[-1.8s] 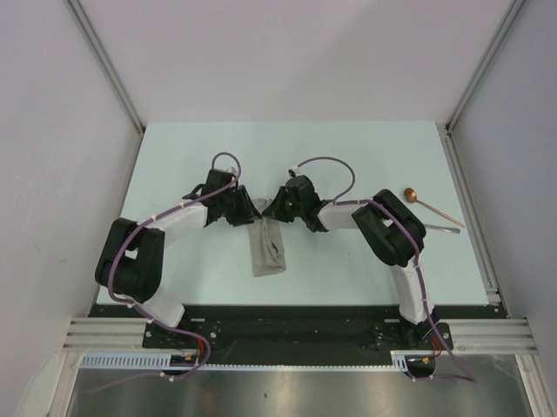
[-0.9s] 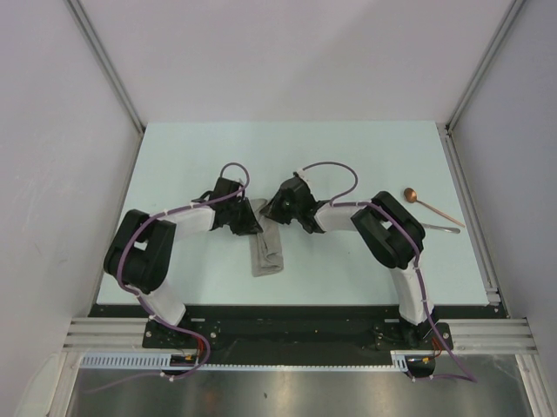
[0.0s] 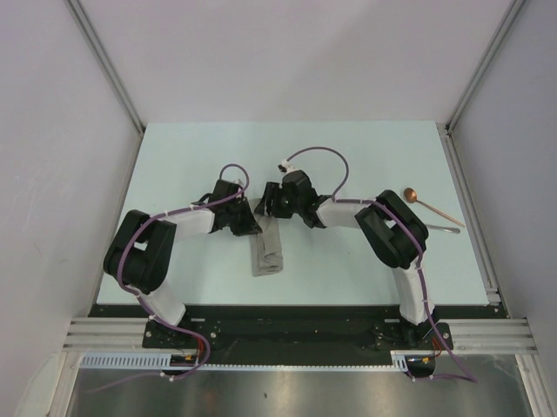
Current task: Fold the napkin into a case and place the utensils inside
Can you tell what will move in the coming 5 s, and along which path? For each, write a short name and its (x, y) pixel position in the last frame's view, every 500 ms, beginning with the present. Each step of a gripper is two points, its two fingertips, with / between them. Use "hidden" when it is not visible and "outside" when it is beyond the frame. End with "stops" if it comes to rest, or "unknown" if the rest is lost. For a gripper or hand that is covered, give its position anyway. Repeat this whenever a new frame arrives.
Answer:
robot's left gripper: (261, 231)/(261, 231) (261, 230)/(261, 230) (261, 230)/(261, 230) (261, 230)/(261, 230) (261, 230)/(261, 230) (261, 230)/(261, 230) (261, 230)/(261, 230) (247, 223)/(253, 221) (244, 214)/(246, 213) (249, 210)/(252, 210) (251, 212)/(254, 212)
robot's right gripper: (257, 210)/(269, 211) (266, 197)/(269, 198) (262, 199)/(272, 200) (260, 203)/(268, 203) (257, 203)/(265, 203) (256, 208)/(262, 207) (259, 207)/(260, 207) (263, 206)/(263, 206) stops

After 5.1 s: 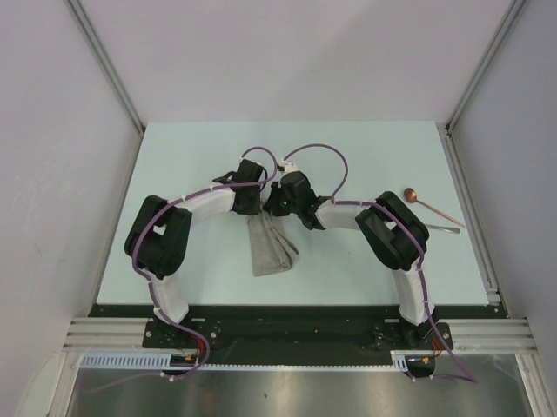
robot's left gripper: (251, 212)/(255, 212) (253, 212)/(253, 212) (252, 210)/(252, 210) (252, 208)/(252, 208) (251, 208)/(251, 208) (252, 208)/(252, 208) (251, 203)/(251, 203) (249, 209)/(249, 209) (243, 212)/(247, 212) (244, 208)/(244, 208) (244, 208)/(244, 208)
robot's right gripper: (265, 207)/(265, 207) (265, 208)/(265, 208) (265, 211)/(265, 211) (259, 216)/(259, 216) (255, 216)/(255, 216) (255, 209)/(255, 209) (254, 210)/(254, 210) (251, 210)/(251, 210) (256, 210)/(256, 210) (254, 212)/(254, 212) (245, 209)/(245, 209)

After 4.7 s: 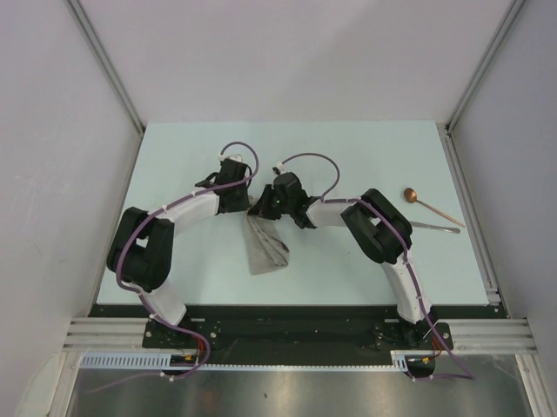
grey cloth napkin: (265, 239) (260, 238) (256, 238) (255, 239) (253, 238) (253, 237) stops
robot's left gripper: (243, 206)/(243, 206) (244, 209)/(244, 209) (244, 210)/(244, 210) (239, 208)/(239, 208) (227, 207)/(235, 205) (230, 203)/(235, 202) (230, 205)/(233, 205) stops
robot's right gripper: (250, 213)/(250, 213) (245, 208)/(245, 208) (244, 206)/(244, 206) (236, 209)/(236, 209) (235, 209)/(235, 209) (233, 210)/(236, 211) (236, 210)/(241, 212) (241, 213)/(241, 213) (232, 210)/(232, 210) (230, 207)/(230, 207) (239, 210)/(239, 210)

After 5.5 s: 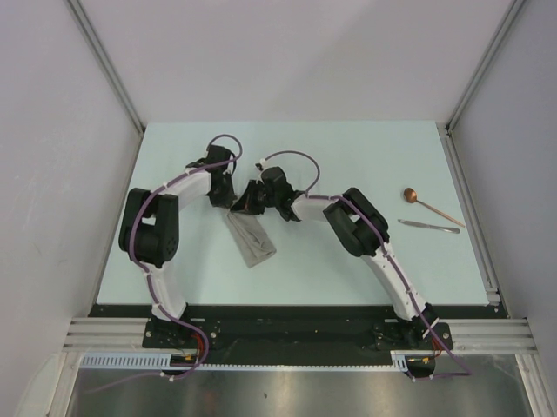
robot's left gripper: (231, 206)/(231, 206) (232, 206)/(232, 206) (232, 207)/(232, 207) (231, 208)/(237, 206) (222, 227)/(226, 225) (234, 252)/(234, 252) (231, 254)/(237, 251) (240, 251)/(250, 243) (247, 255)/(255, 246) (252, 252)/(252, 252) (249, 249)/(249, 249)
robot's right gripper: (232, 211)/(232, 211) (234, 214)/(234, 214) (248, 207)/(248, 207) (252, 231)/(252, 231) (254, 234)/(254, 234) (252, 241)/(252, 241) (250, 245)/(250, 245) (253, 240)/(253, 240) (266, 243)/(266, 243) (273, 262)/(273, 262) (261, 270)/(261, 270)

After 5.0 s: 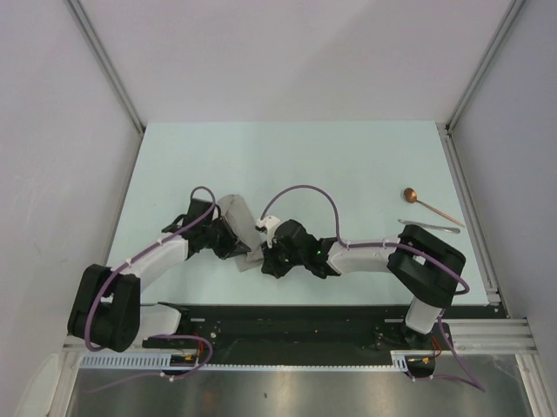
robot's left gripper: (249, 250)/(249, 250) (247, 249)/(247, 249) (246, 248)/(246, 248) (245, 248)/(245, 248) (245, 247)/(245, 247) (245, 247)/(245, 247) (238, 258)/(238, 258) (236, 263)/(236, 263) (236, 262)/(236, 262) (231, 259)/(237, 255) (235, 217)/(235, 217)
robot's right gripper: (262, 270)/(262, 270) (255, 268)/(255, 268) (254, 264)/(254, 264) (252, 263)/(252, 263) (252, 259)/(252, 259) (253, 262)/(253, 262) (253, 262)/(253, 262) (255, 269)/(255, 269) (236, 250)/(236, 250) (240, 259)/(240, 259) (240, 259)/(240, 259)

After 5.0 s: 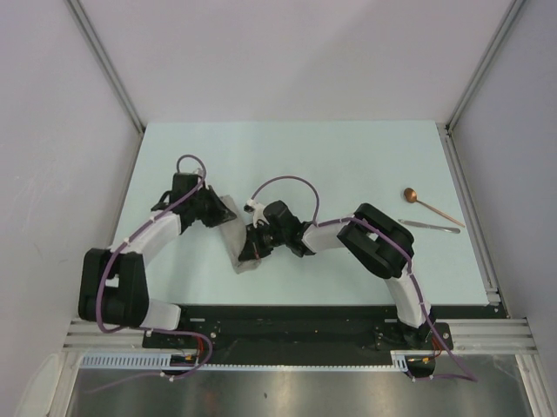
robot's left gripper: (235, 216)/(235, 216) (232, 228)/(232, 228) (226, 218)/(228, 217) (180, 177)/(186, 173) (195, 198)/(200, 195) (234, 208)/(237, 205) (236, 221)/(236, 221) (227, 222)/(228, 222) (209, 201)/(212, 199) (203, 195)/(206, 194) (189, 193)/(193, 191)
robot's right gripper: (240, 259)/(240, 259) (240, 259)/(240, 259) (238, 264)/(238, 264) (232, 243)/(238, 239) (238, 242)/(246, 237) (245, 266)/(247, 265) (248, 262)/(250, 261) (235, 236)/(244, 231) (238, 253)/(242, 251) (224, 239)/(237, 231) (225, 257)/(239, 246)

